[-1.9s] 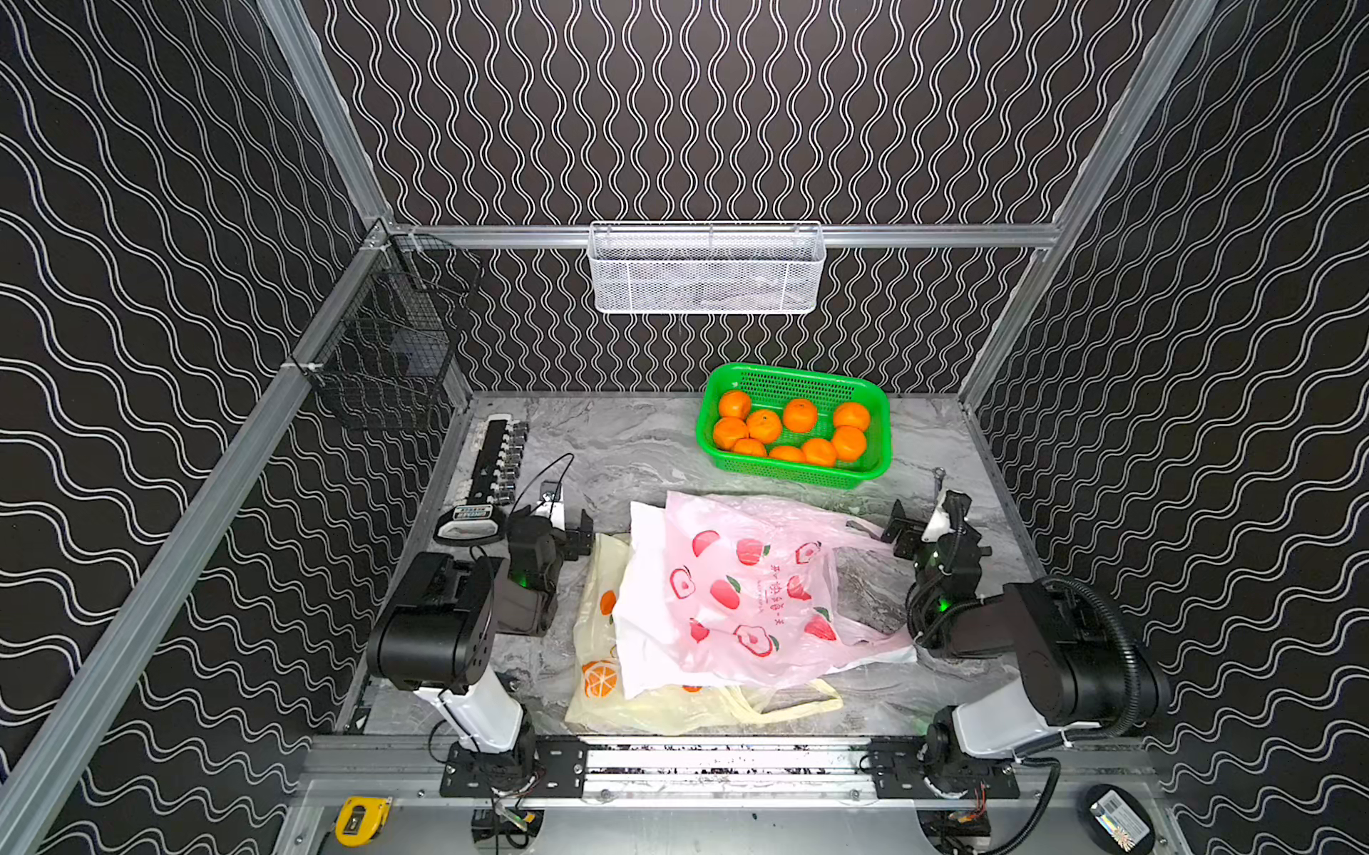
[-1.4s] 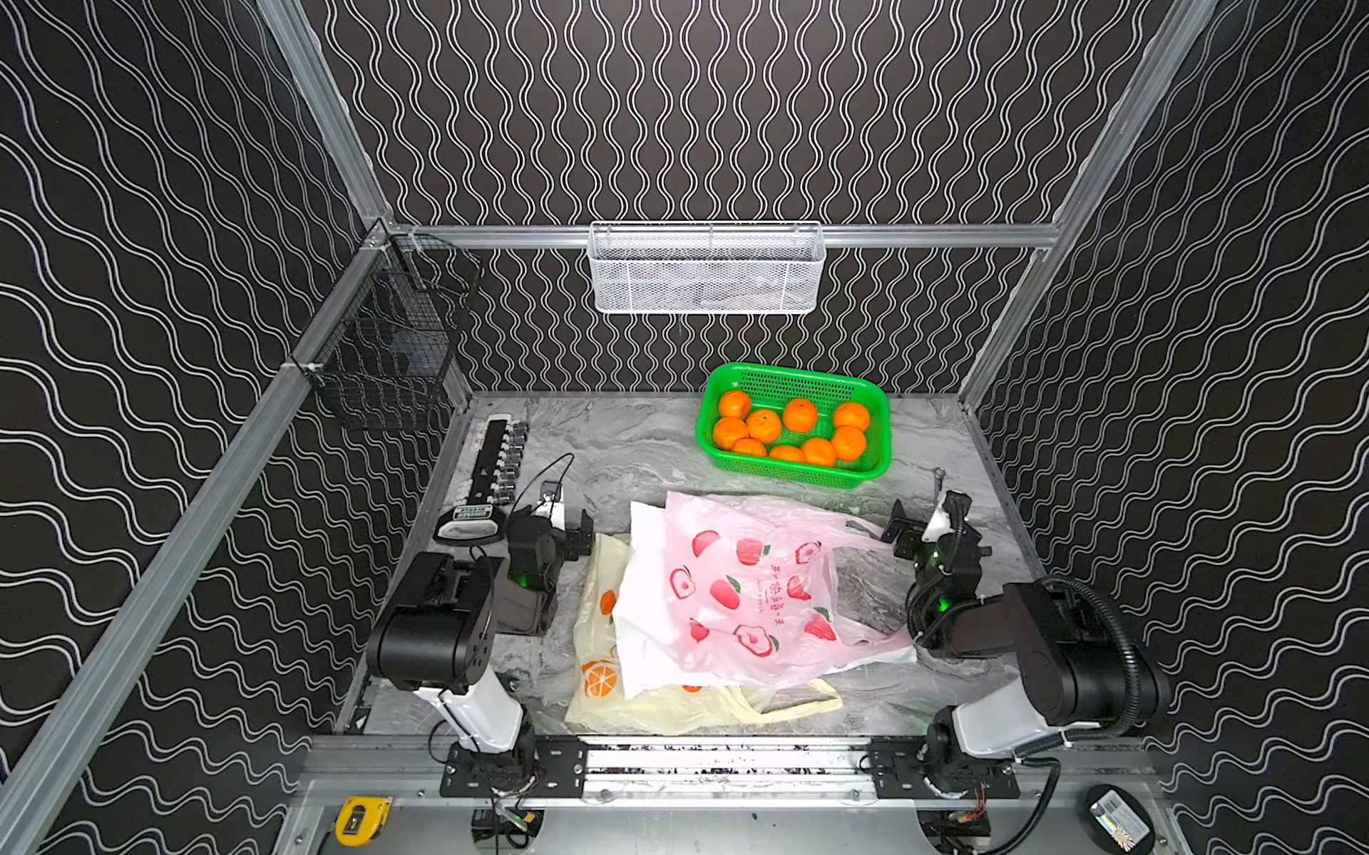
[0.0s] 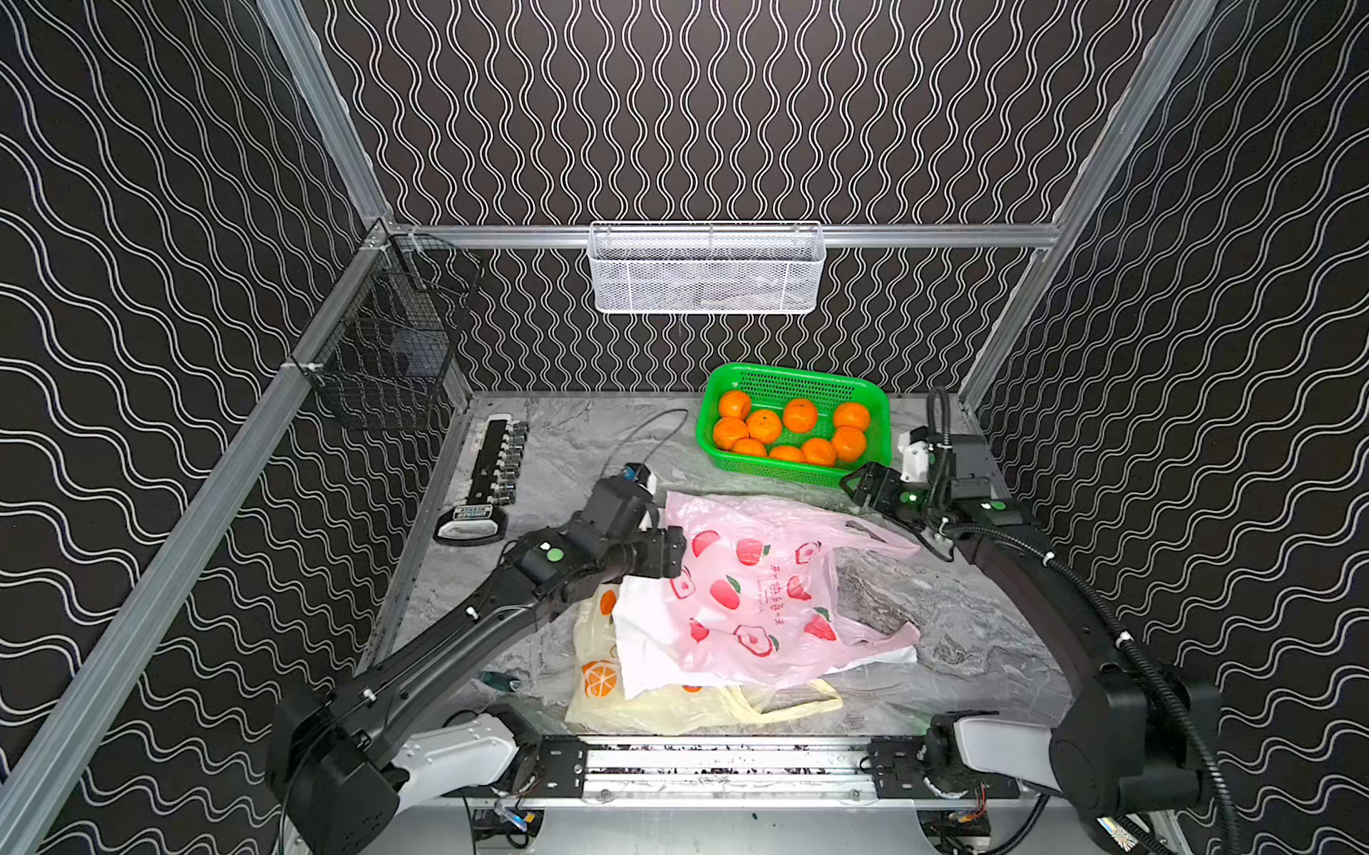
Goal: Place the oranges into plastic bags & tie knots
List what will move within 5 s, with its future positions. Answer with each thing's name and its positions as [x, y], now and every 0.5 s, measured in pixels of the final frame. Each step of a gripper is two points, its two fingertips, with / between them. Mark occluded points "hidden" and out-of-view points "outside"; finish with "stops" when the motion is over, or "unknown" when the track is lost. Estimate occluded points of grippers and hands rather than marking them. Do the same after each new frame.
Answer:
pink printed plastic bag: [766, 588] [761, 585] [737, 581] [656, 571] [662, 564] [665, 564] [667, 563] [673, 552] [713, 519] [723, 513] [708, 520]
white plastic bag: [721, 601] [718, 607] [700, 608] [635, 593] stops
yellow printed plastic bag: [672, 648] [670, 649] [657, 647] [607, 634] stops
robot's left gripper: [640, 539]/[687, 545] [664, 583]/[701, 589] [625, 590]/[660, 589] [544, 563]/[589, 545] [595, 513]/[650, 517] [693, 565]/[743, 590] [689, 566]/[725, 584] [691, 548]/[693, 549] [696, 487]/[696, 487] [694, 492]/[694, 492] [674, 484]/[674, 484]
robot's right gripper: [839, 482]/[874, 501] [821, 524]/[859, 539] [777, 584]/[808, 596] [682, 577]/[718, 590] [767, 526]/[815, 541] [829, 507]/[876, 530] [837, 515]/[883, 539] [846, 510]/[893, 537] [882, 443]/[922, 473] [852, 424]/[882, 443] [836, 431]/[872, 446]

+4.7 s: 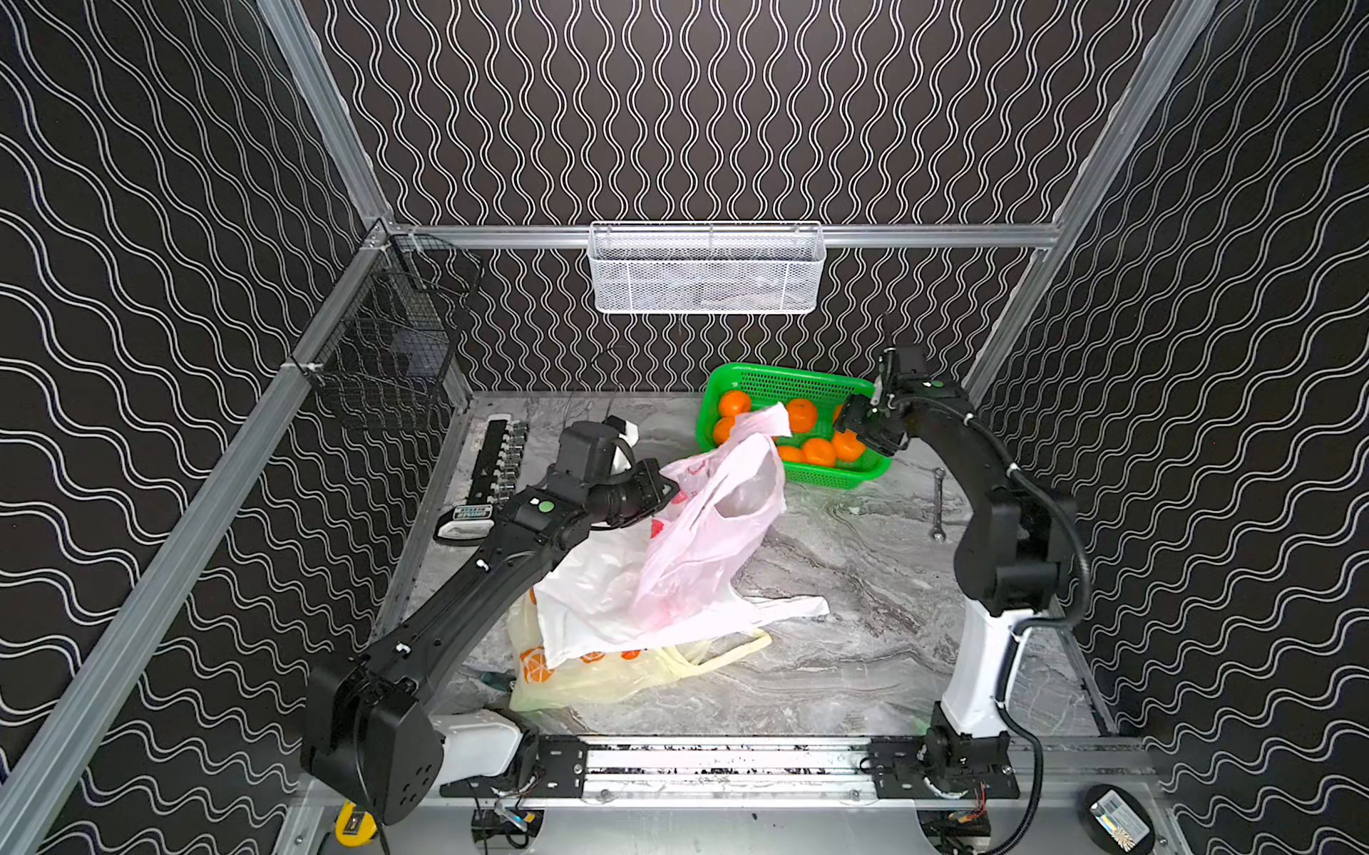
pink printed plastic bag: [710, 522] [706, 519] [702, 517] [696, 510] [695, 503] [695, 504] [692, 509] [684, 513] stops
orange: [849, 442] [847, 445] [849, 445] [853, 420] [806, 429] [718, 434] [712, 475] hidden hidden hidden hidden
robot's left gripper: [677, 485]/[677, 485] [673, 483]/[673, 483] [669, 482]/[669, 482] [670, 476]/[670, 476] [675, 471]/[675, 471] [676, 475]/[676, 475] [661, 481]/[661, 481] [637, 480]/[637, 480] [615, 484]/[615, 484] stops
robot's right gripper: [835, 425]/[865, 441] [833, 432]/[869, 447] [833, 439]/[863, 451] [856, 416]/[884, 428] [802, 431]/[827, 440] [699, 443]/[721, 446] [690, 458]/[732, 463] [753, 489]/[800, 487] [813, 439]/[861, 454] [811, 432]/[853, 450] [806, 452]/[842, 468]

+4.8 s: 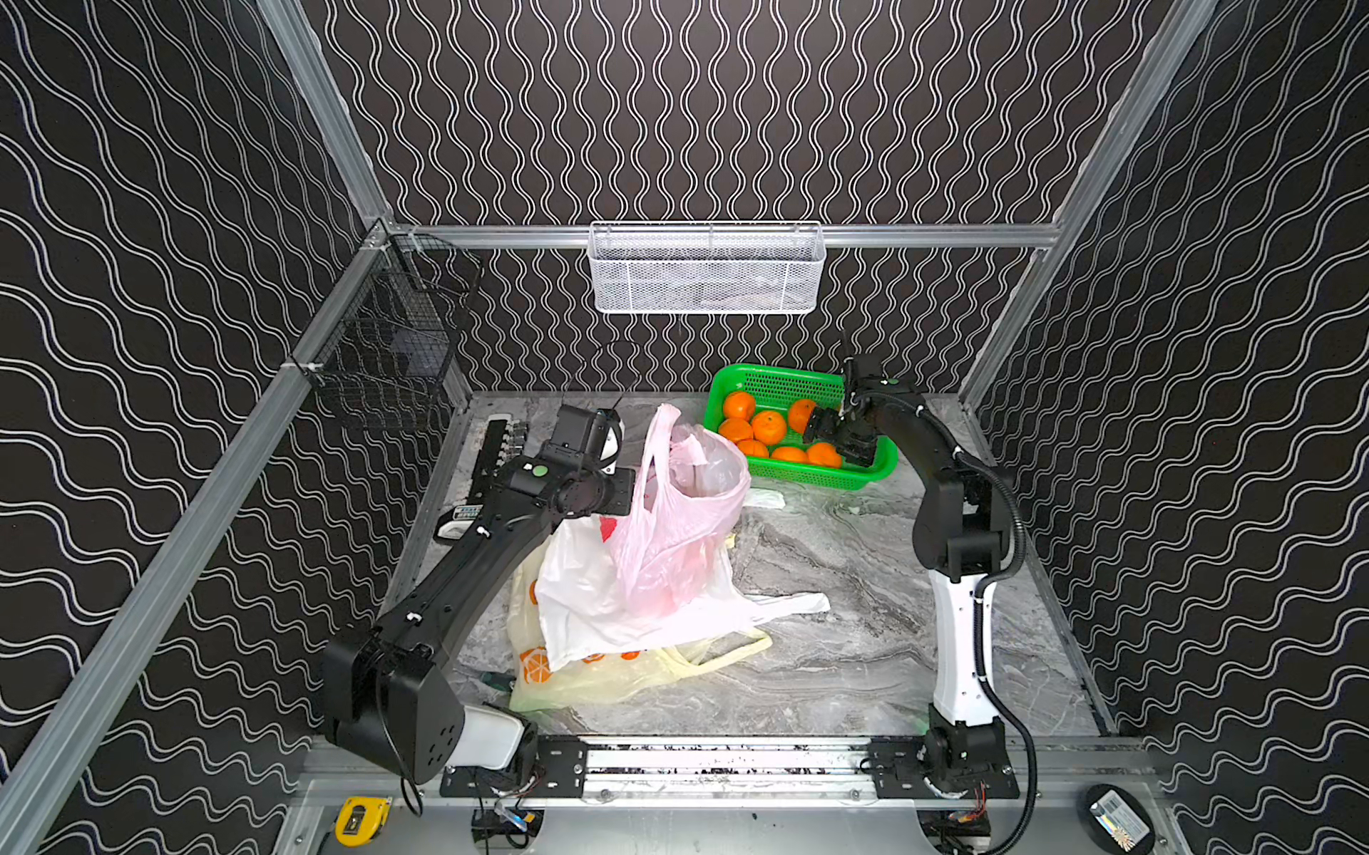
orange: [824, 457] [832, 453] [841, 444] [796, 436] [703, 459] hidden hidden hidden hidden hidden hidden
orange: [789, 457] [792, 457] [797, 458] [809, 460] hidden hidden [804, 457] [805, 457] [809, 456] [819, 447] [816, 441]
robot's right gripper: [806, 441]/[846, 459] [809, 456]/[837, 469] [834, 432]/[864, 444] [778, 439]/[808, 445] [678, 452]/[704, 455] [700, 466]/[741, 466] [812, 439]/[857, 457] [800, 431]/[842, 450] [786, 452]/[827, 465] [801, 455]/[830, 464] [802, 424]/[835, 433]

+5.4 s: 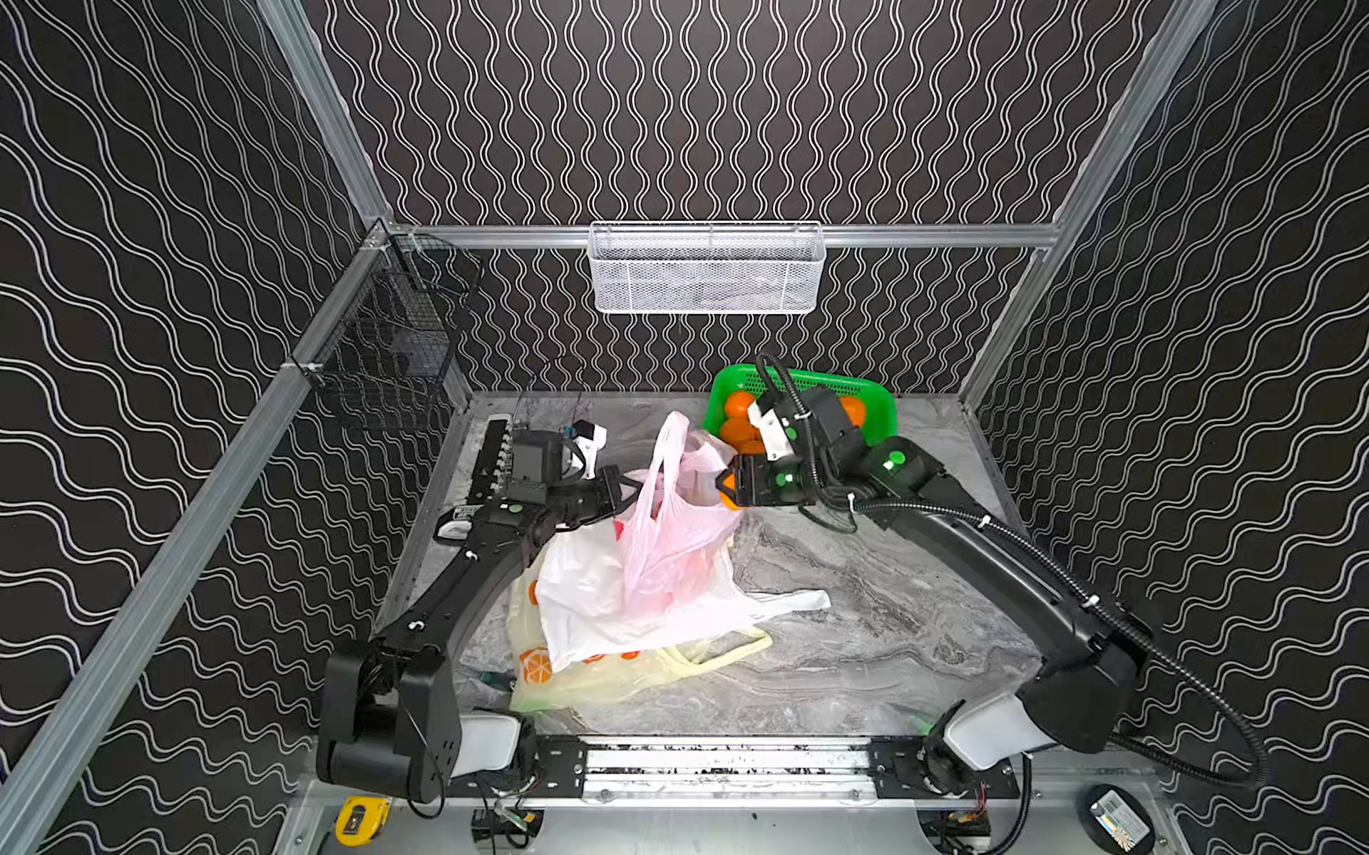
pink printed plastic bag: [678, 522] [674, 524] [676, 526] [677, 524] [679, 522] [682, 518] [682, 517] [682, 517] [708, 516] [723, 529] [729, 525]
orange: [734, 487] [691, 485] [693, 504] [692, 506] [692, 506] [696, 503] hidden hidden [749, 530] [766, 542] [767, 542]
robot's left gripper: [644, 488]/[644, 488] [642, 491]/[642, 491] [640, 497]/[640, 497] [639, 496]/[639, 496] [641, 493]/[641, 493] [647, 488]/[647, 488] [650, 485]/[650, 485] [649, 480]/[649, 480] [710, 456]/[710, 456] [681, 452]/[697, 450] [677, 487]/[696, 494]
robot's right gripper: [717, 482]/[751, 482] [666, 466]/[711, 467] [702, 463]/[753, 457] [734, 453]/[777, 438] [768, 438]/[819, 424] [766, 456]/[797, 415] [716, 487]/[725, 433] [680, 468]/[693, 432] [737, 453]/[738, 452] [755, 492]/[757, 491] [760, 452]/[761, 451]

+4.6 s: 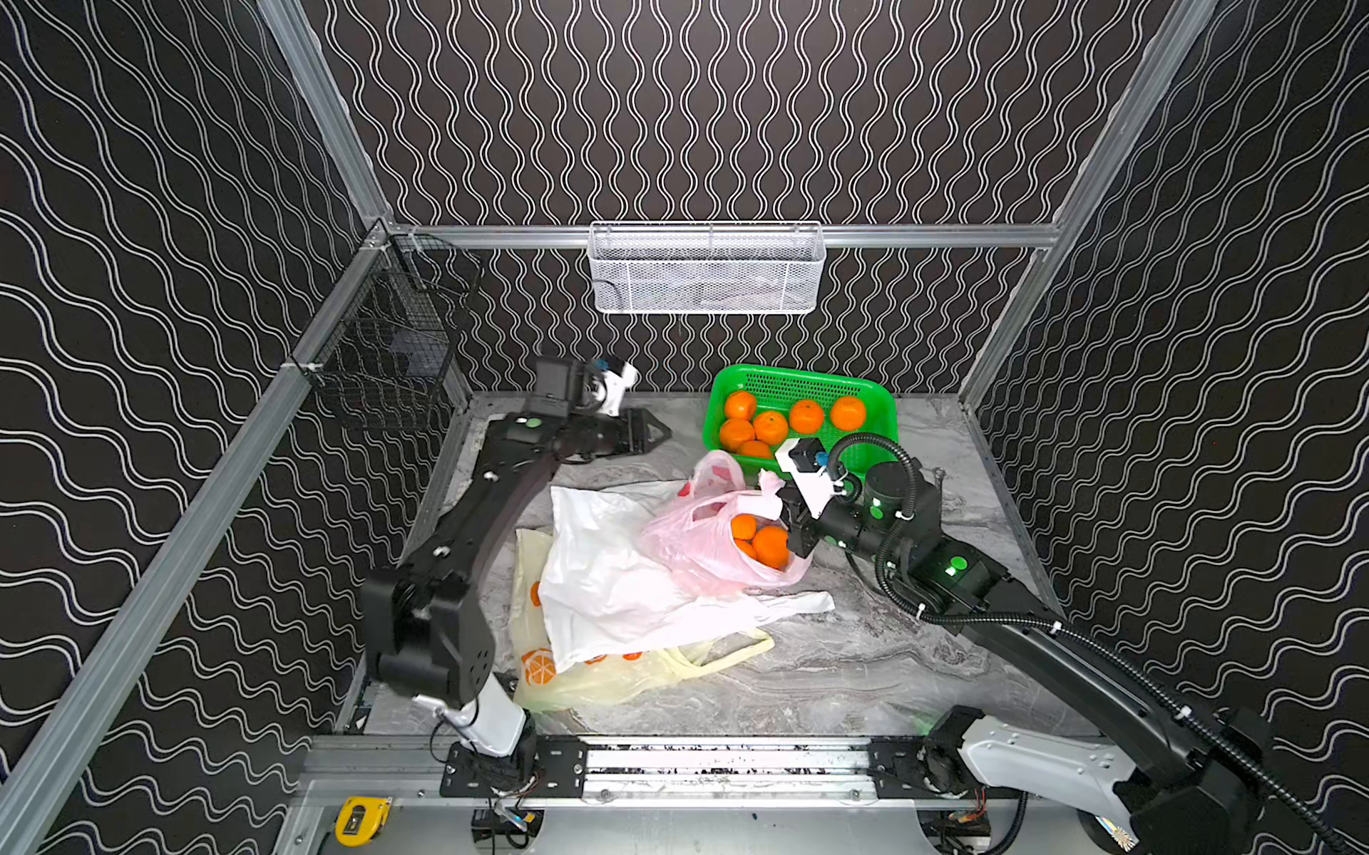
pink printed plastic bag: [725, 532] [731, 523] [738, 528] [737, 516] [738, 517] [740, 519] [740, 519] [745, 519] stops
robot's left gripper: [652, 434]/[672, 431] [687, 509]/[702, 517] [752, 528]/[772, 540] [703, 476]/[730, 475] [735, 472]/[758, 482] [760, 487]/[787, 498] [770, 491]/[781, 496] [767, 492]/[767, 492] [758, 498]/[758, 498] stops
robot's right gripper: [756, 488]/[757, 486] [759, 448]/[760, 446] [769, 463]/[771, 462] [789, 492]/[791, 491] [776, 501]/[778, 500] [773, 502]/[775, 501] [770, 503]/[772, 502] [768, 517]/[812, 483] [839, 437]/[879, 430] [837, 441]/[850, 433] [807, 451]/[817, 441]

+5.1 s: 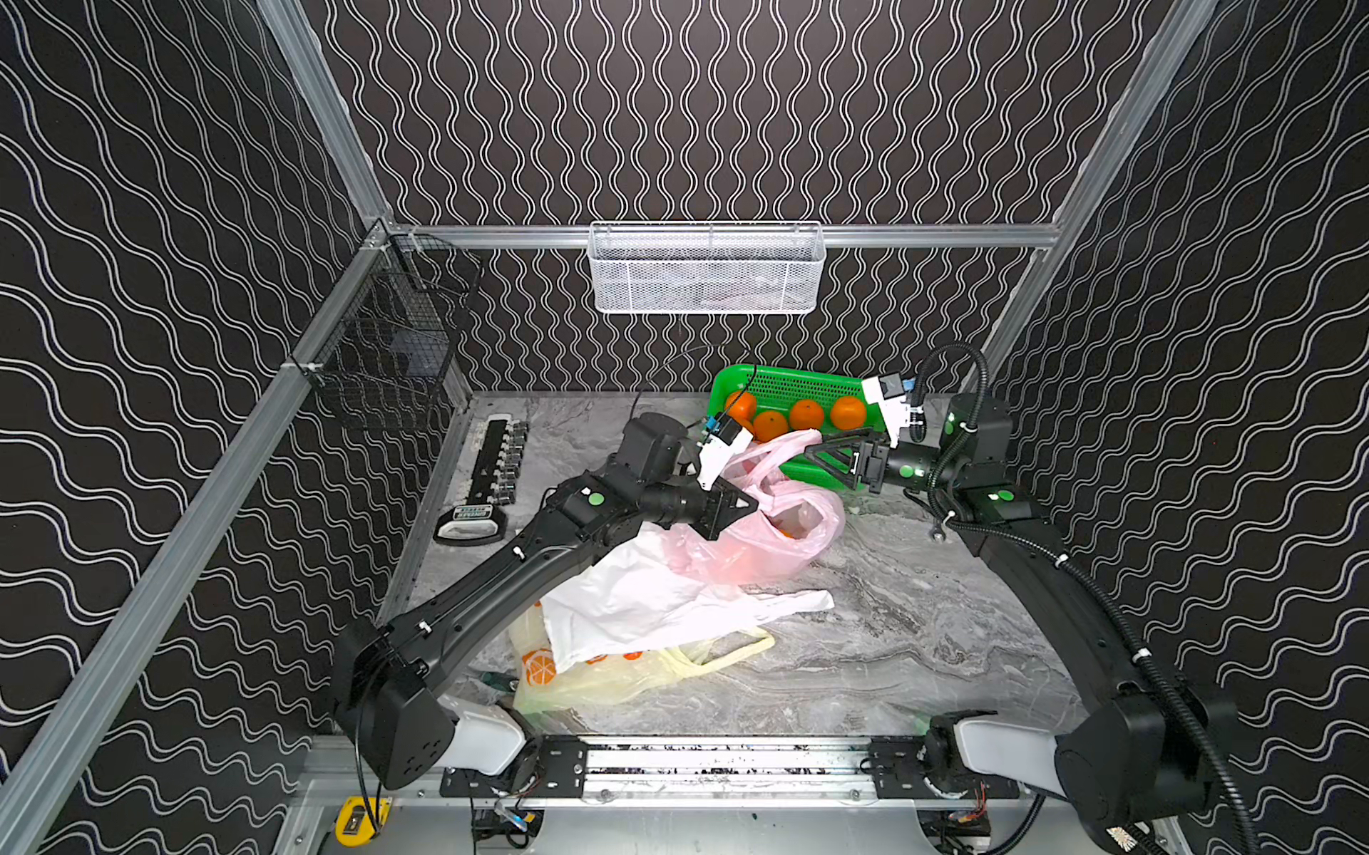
robot's left gripper: [757, 503]/[757, 503] [756, 504]/[756, 504] [763, 481]/[763, 481] [754, 458]/[754, 458] [752, 468]/[752, 468] [740, 471]/[740, 471] [724, 465]/[724, 465] [720, 465]/[720, 465] [705, 453]/[715, 461] [706, 411]/[734, 437] [741, 432]/[766, 465]
robot's right gripper: [805, 450]/[815, 441] [808, 443]/[810, 442] [788, 435]/[789, 434] [796, 439]/[797, 438] [774, 506]/[775, 505] [768, 500]/[769, 498] [744, 480]/[744, 479] [740, 500]/[740, 498] [741, 509]/[741, 508] stops

